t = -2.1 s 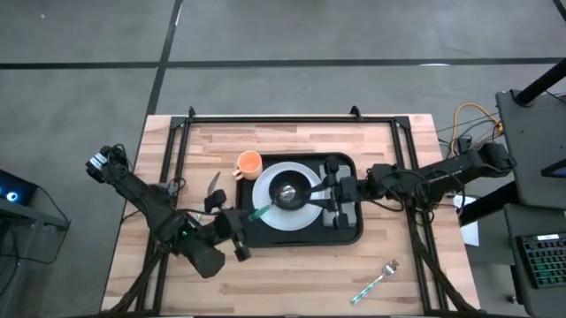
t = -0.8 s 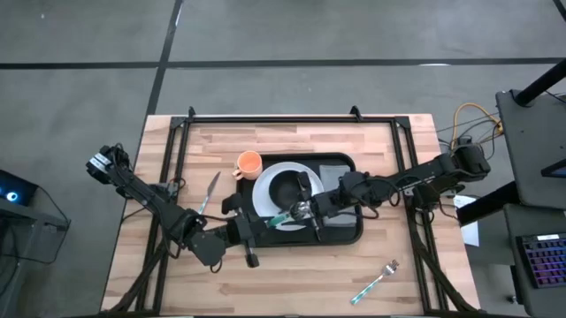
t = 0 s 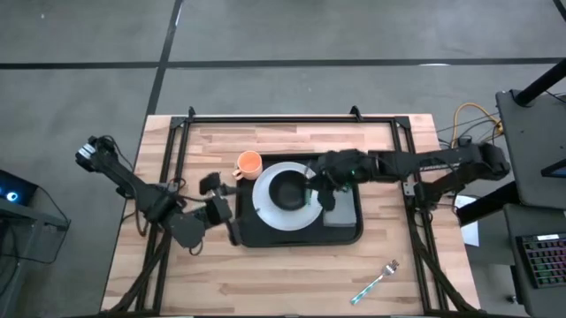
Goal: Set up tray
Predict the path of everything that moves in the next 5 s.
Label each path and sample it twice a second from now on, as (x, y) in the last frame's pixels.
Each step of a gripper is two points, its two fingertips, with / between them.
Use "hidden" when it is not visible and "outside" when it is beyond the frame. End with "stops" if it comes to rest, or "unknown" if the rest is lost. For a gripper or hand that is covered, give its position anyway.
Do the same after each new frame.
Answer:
spoon with green handle: (309, 183) (339, 181) (342, 190) stops
robot's left gripper: (253, 189)/(260, 207) (236, 175)/(243, 194) (225, 167)/(232, 186) (224, 167)/(231, 186) (227, 173)/(233, 192) (258, 203)/(264, 221) (262, 208)/(269, 225) (263, 207)/(270, 224) (263, 209)/(270, 226) (263, 209)/(270, 226) (262, 204)/(270, 221)
robot's right gripper: (304, 182)/(304, 181) (335, 178)/(336, 178) (341, 190)/(342, 190) (340, 194)/(344, 193) (331, 192)/(339, 191) (344, 221)/(346, 213) (383, 284)/(382, 275) (377, 297)/(375, 285) (365, 300)/(358, 289) (363, 297)/(359, 290) (349, 281)/(349, 280)

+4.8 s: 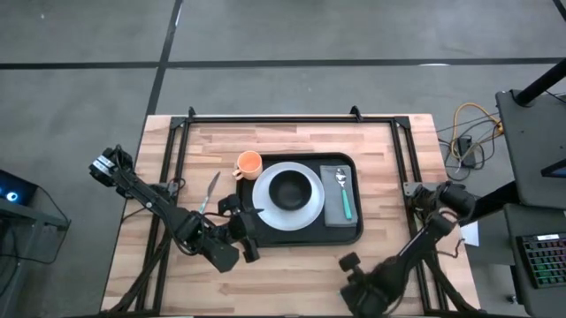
fork with patterned teal handle: hidden (346, 261) (301, 213) (281, 215) (260, 217) (254, 216) (249, 216) (249, 214) (252, 197) (259, 179) (261, 186)
robot's left gripper: (264, 210)/(270, 227) (259, 200)/(267, 218) (265, 216)/(267, 235) (261, 208)/(261, 222) (255, 210)/(252, 224) (254, 212)/(247, 227) (254, 215)/(250, 222) (252, 218)/(252, 218) (255, 203)/(255, 203) (260, 176)/(260, 176) (271, 177)/(271, 177)
robot's right gripper: (355, 289)/(354, 288) (329, 267)/(329, 266) (296, 221)/(295, 220) (274, 227)/(273, 227) (251, 233)/(251, 234) (242, 233)/(241, 234) (240, 232)/(240, 232) (240, 226)/(239, 227) (261, 201)/(257, 198) (282, 209)/(289, 199) (297, 192)/(305, 186)

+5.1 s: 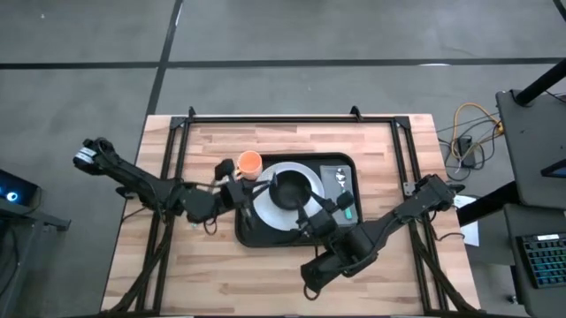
fork with patterned teal handle: (262, 189) (255, 201) (250, 201) (253, 203) (256, 204) (253, 210) (248, 218) (243, 234) (239, 249) (241, 257) (242, 259)
robot's left gripper: (270, 181)/(270, 181) (267, 194)/(267, 194) (266, 196)/(266, 197) (270, 195)/(270, 196) (276, 196)/(276, 196) (275, 197)/(276, 200) (272, 207)/(274, 212) (270, 223)/(271, 228) (264, 243)/(265, 248) (265, 258)/(264, 263) (263, 258)/(263, 264)
robot's right gripper: (296, 192)/(305, 186) (293, 196)/(301, 190) (278, 206)/(285, 200) (272, 200)/(279, 194) (271, 199)/(278, 192) (270, 199)/(271, 198) (269, 221)/(270, 219) (264, 239)/(265, 237) (261, 251)/(261, 249) stops

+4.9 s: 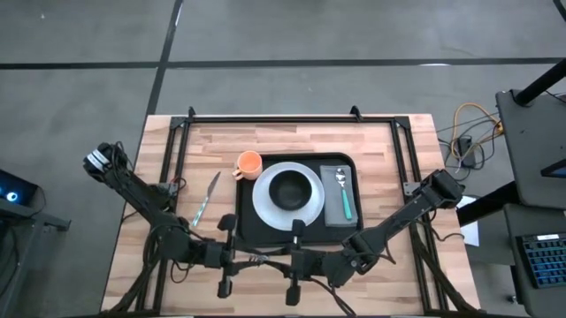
fork with patterned teal handle: (243, 258) (240, 262) (241, 253) (243, 243) (247, 227) (250, 218) (256, 216) (276, 216) (299, 212) (326, 200) (336, 195)
robot's left gripper: (264, 258)/(263, 264) (262, 263)/(261, 268) (268, 254)/(266, 265) (268, 256)/(268, 257) (267, 225)/(267, 226) (264, 210)/(264, 211) (264, 209)/(264, 210) (265, 210)/(266, 211) (251, 206)/(257, 223) (234, 212)/(236, 231) (233, 218)/(234, 238)
robot's right gripper: (259, 254)/(260, 252) (260, 255)/(260, 254) (259, 253)/(259, 251) (258, 257)/(259, 255) (270, 242)/(278, 227) (260, 214)/(268, 202) (260, 209)/(266, 201) (263, 207)/(263, 206) (292, 204)/(293, 204) (340, 188)/(340, 188) (329, 197)/(329, 197)

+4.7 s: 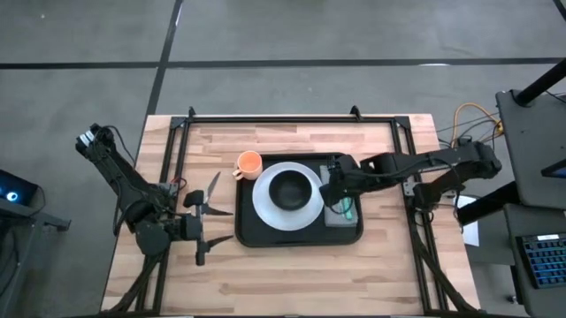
robot's left gripper: (233, 215)/(234, 234) (233, 218)/(234, 237) (233, 220)/(233, 240) (233, 220)/(233, 239) (233, 220)/(233, 239) (232, 223)/(232, 243) (232, 225)/(231, 244) (226, 212)/(229, 229) (195, 201)/(206, 210) (188, 211)/(200, 218) (193, 209)/(205, 215)
robot's right gripper: (336, 190)/(336, 190) (328, 198)/(328, 198) (324, 191)/(324, 191) (328, 191)/(328, 191) (325, 192)/(325, 192) (328, 195)/(328, 195) (325, 197)/(328, 198) (325, 192)/(329, 191) (336, 188)/(339, 184) (334, 191)/(337, 187) (334, 193)/(337, 188)

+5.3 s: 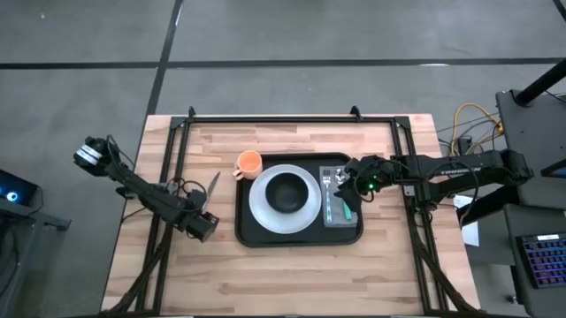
knife with patterned teal handle: (206, 199) (210, 200) (222, 175) (245, 167) (269, 184) (293, 210) (309, 220) (317, 216) stops
robot's left gripper: (194, 211)/(206, 217) (201, 215)/(202, 216) (213, 194)/(214, 195) (235, 175)/(236, 176) (256, 182)/(257, 183) (275, 215)/(276, 217) (286, 219)/(287, 221) (296, 215)/(296, 216) stops
robot's right gripper: (334, 195)/(337, 190) (335, 194)/(337, 190) (329, 190)/(331, 186) (319, 168)/(321, 163) (312, 187)/(311, 179) (306, 212)/(302, 201) (312, 221)/(307, 209) (311, 221)/(306, 210) (308, 217)/(307, 216) (309, 224)/(305, 216) (311, 222)/(308, 214)

